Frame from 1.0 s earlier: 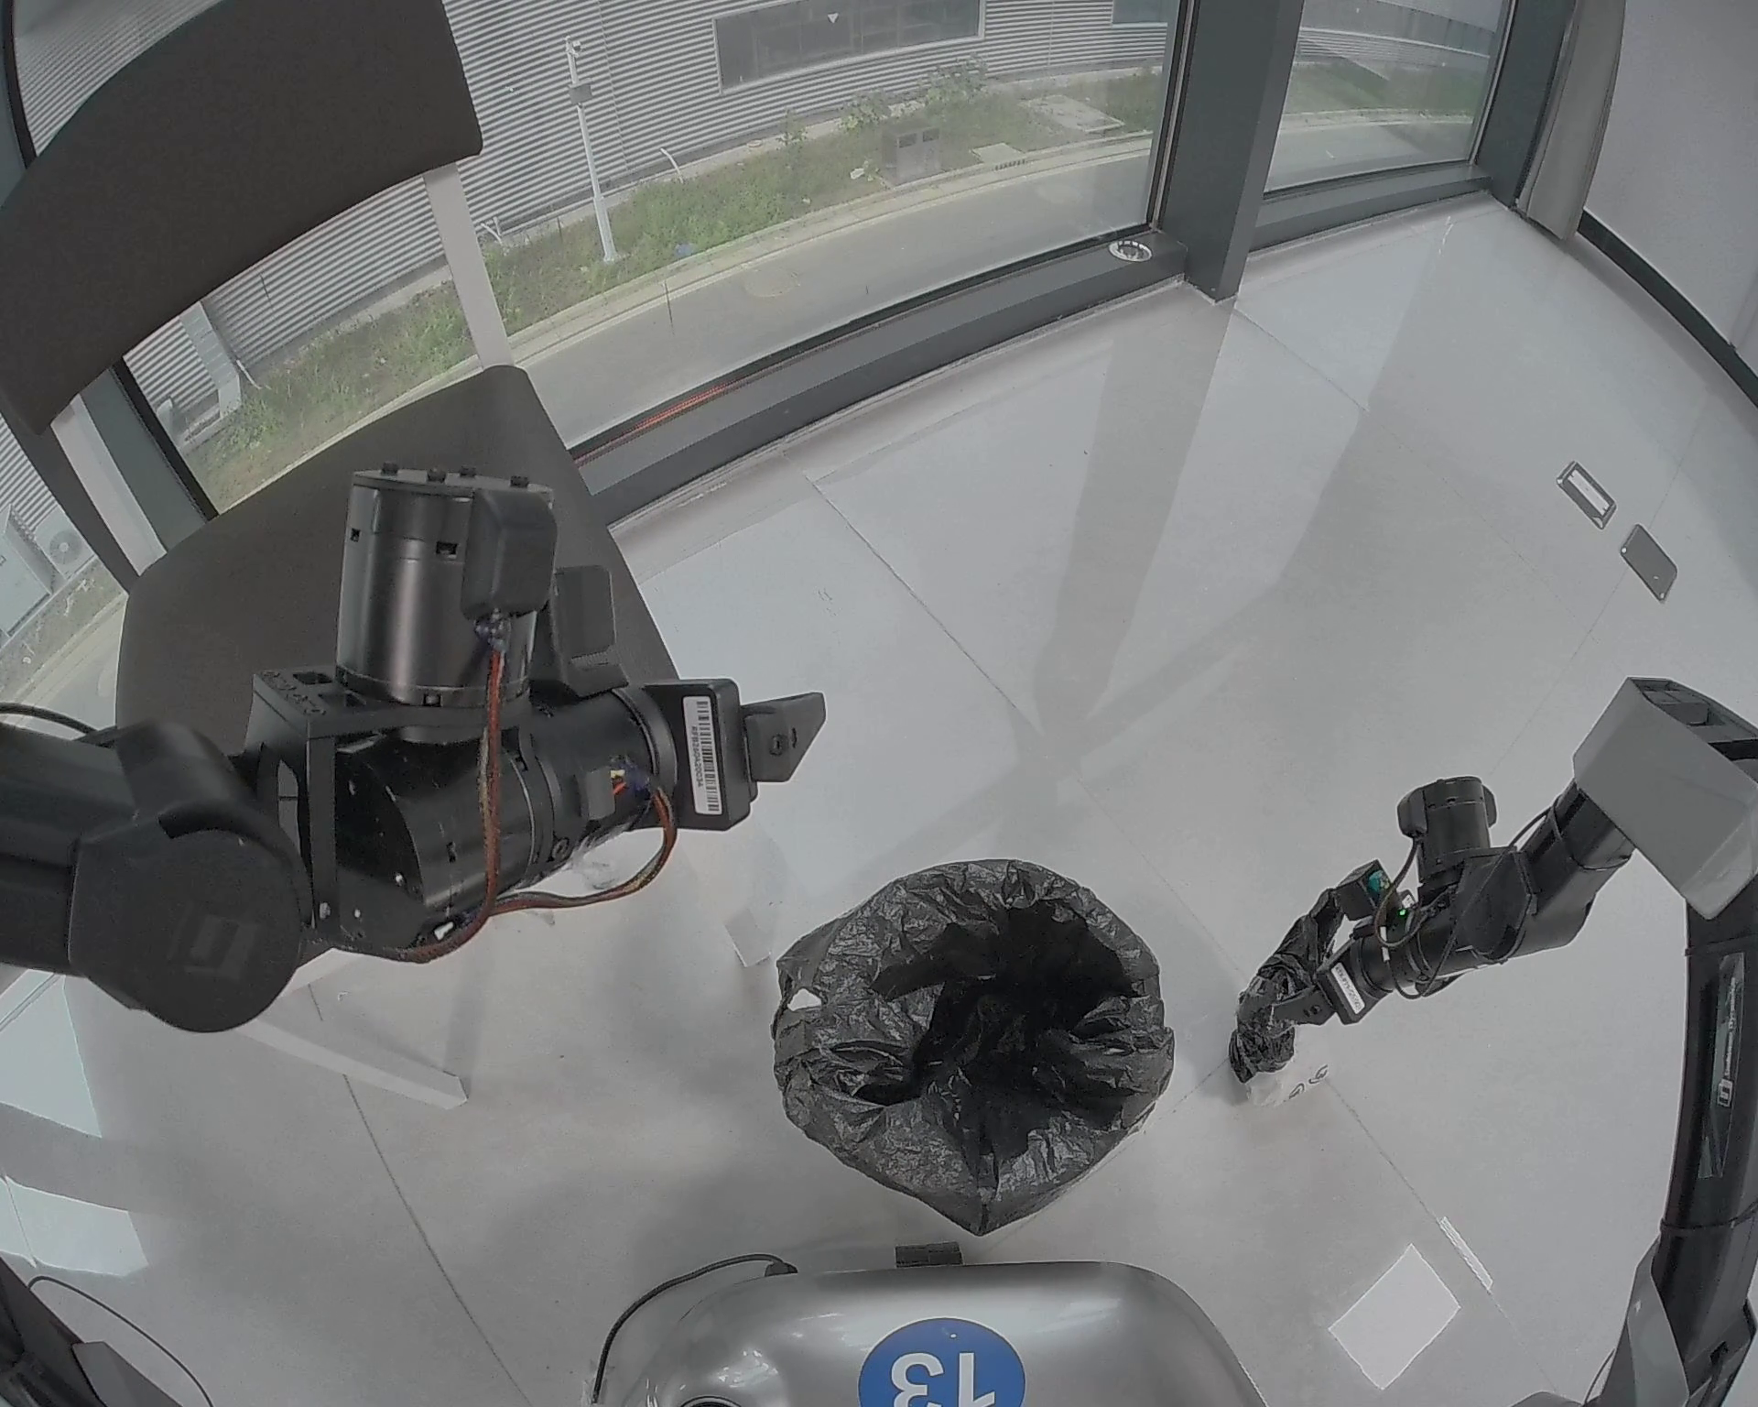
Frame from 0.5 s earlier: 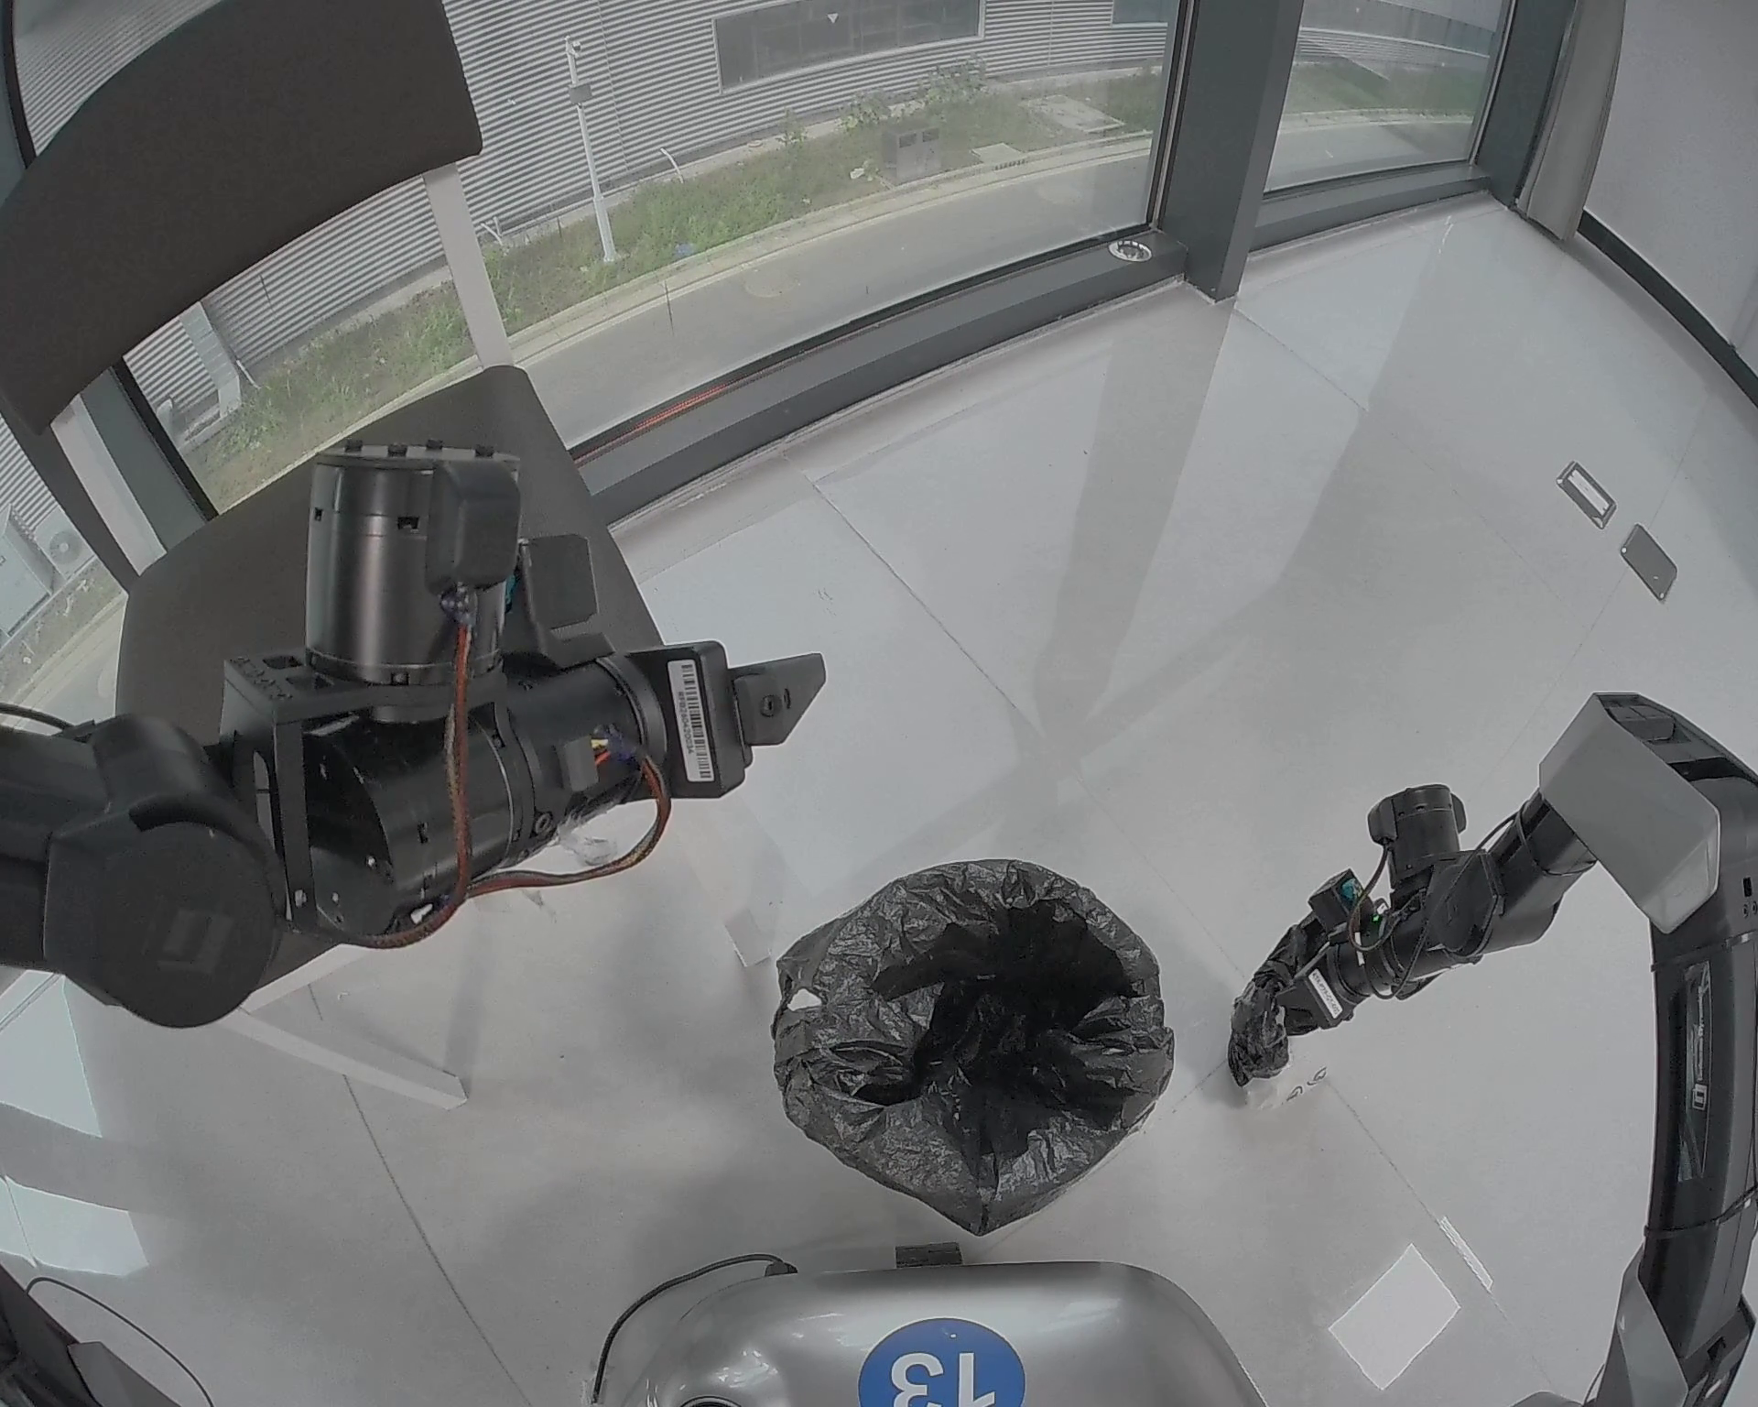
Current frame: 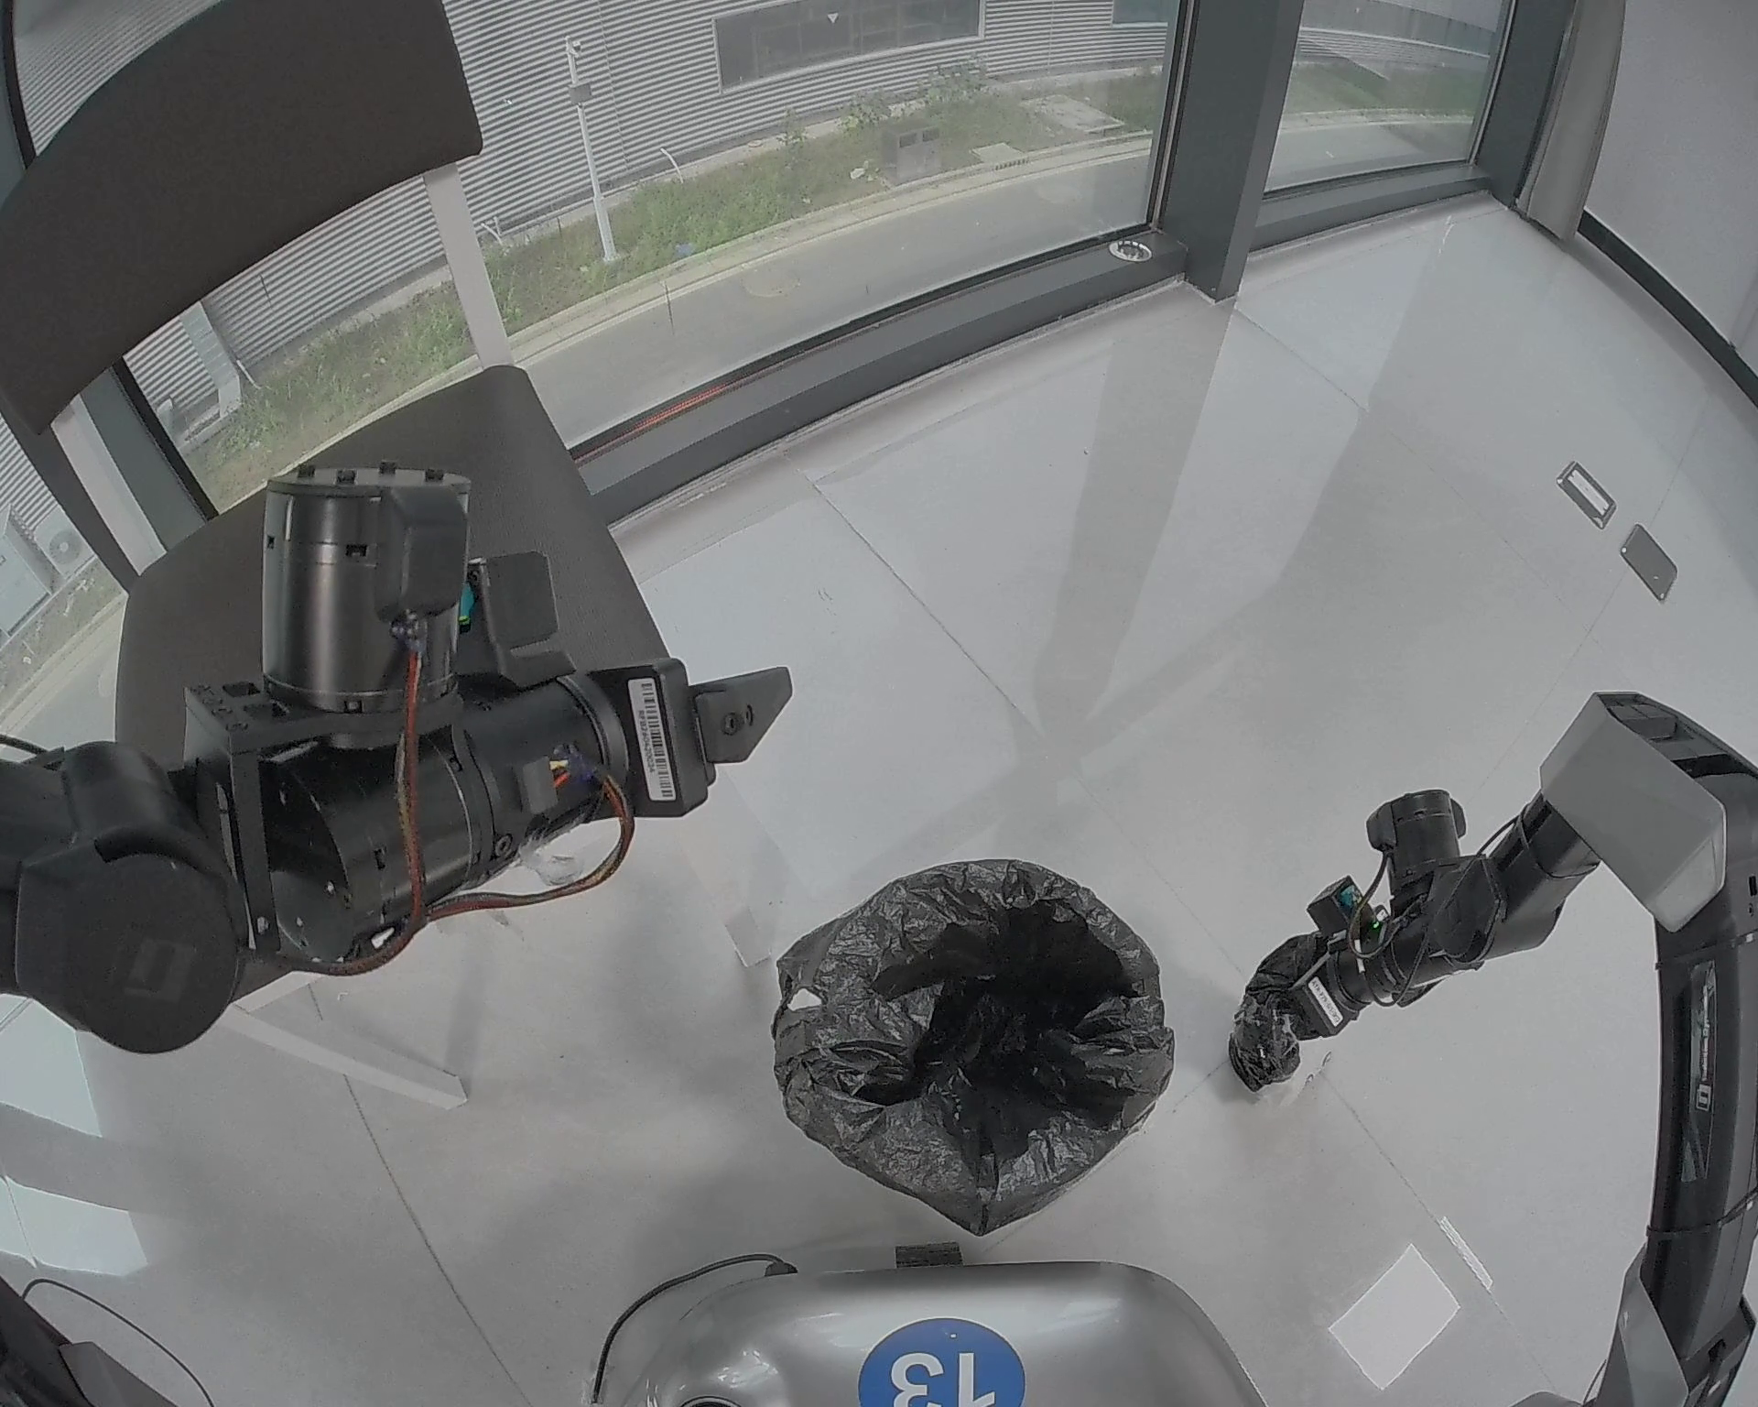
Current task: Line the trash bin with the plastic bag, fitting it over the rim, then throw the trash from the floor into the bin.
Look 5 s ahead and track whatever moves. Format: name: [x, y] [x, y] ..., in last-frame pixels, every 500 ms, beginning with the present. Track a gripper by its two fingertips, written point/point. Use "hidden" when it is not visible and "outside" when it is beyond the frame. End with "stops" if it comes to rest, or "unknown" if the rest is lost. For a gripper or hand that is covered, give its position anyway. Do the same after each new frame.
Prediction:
crumpled black plastic trash: [1275, 1011] [1308, 903] [1340, 794] [1209, 978] [1110, 1000] [1052, 1021] [995, 1043] stops
robot's left gripper: [610, 716]/[789, 707] [612, 733]/[787, 730] [618, 785]/[790, 798] [670, 763]/[846, 777] [686, 763]/[864, 778] [687, 760]/[868, 776] [681, 760]/[861, 775] [643, 759]/[823, 779] [332, 700]/[505, 742] [30, 751]/[177, 814] outside
robot's right gripper: [1297, 997]/[1300, 994] [1358, 902]/[1361, 898] [1383, 787]/[1387, 782] [1269, 964]/[1273, 957] [1162, 983]/[1166, 975] [1071, 944]/[1076, 937] [1002, 1031]/[1089, 887] [1047, 997]/[1144, 865] [1350, 877]/[1468, 794] [1627, 966]/[1738, 890] [1738, 1136]/outside

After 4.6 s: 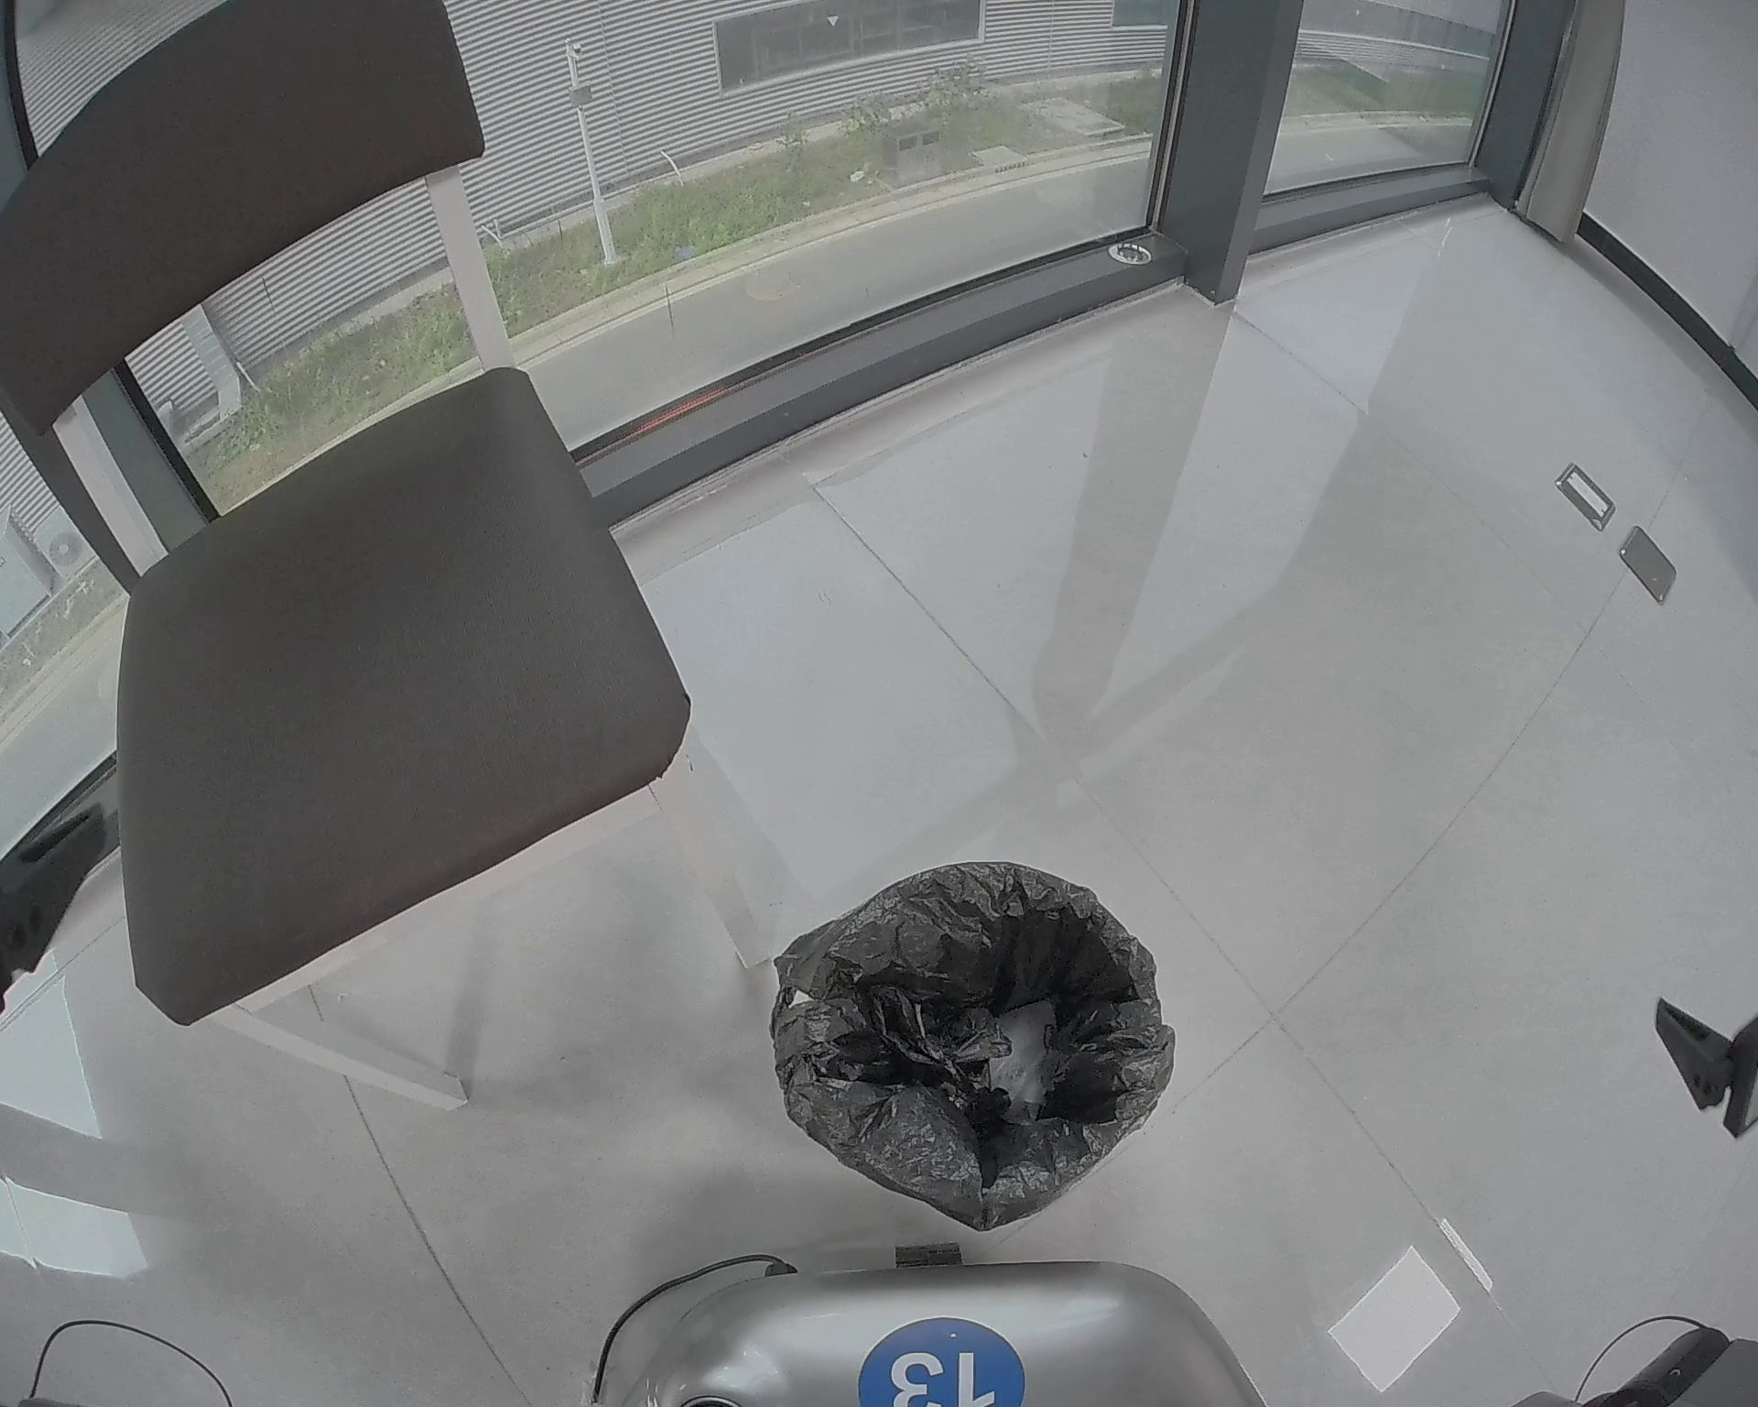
robot's left gripper: outside/[116, 839] outside outside/[41, 1282] [16, 1199]/[111, 1232] [138, 1193]/[257, 1282] [151, 1199]/[274, 1307] [111, 1190]/[243, 1254] [132, 1198]/[261, 1290] [80, 1186]/[201, 1237] [106, 1195]/[235, 1262] [100, 1189]/[228, 1255]
robot's right gripper: [1664, 1006]/outside [1731, 1146]/outside [1714, 1128]/outside [1709, 1132]/outside [1701, 1138]/outside [1690, 1146]/outside [1687, 1150]/outside [1687, 1149]/outside [1689, 1148]/outside [1668, 1167]/outside [1729, 1117]/outside

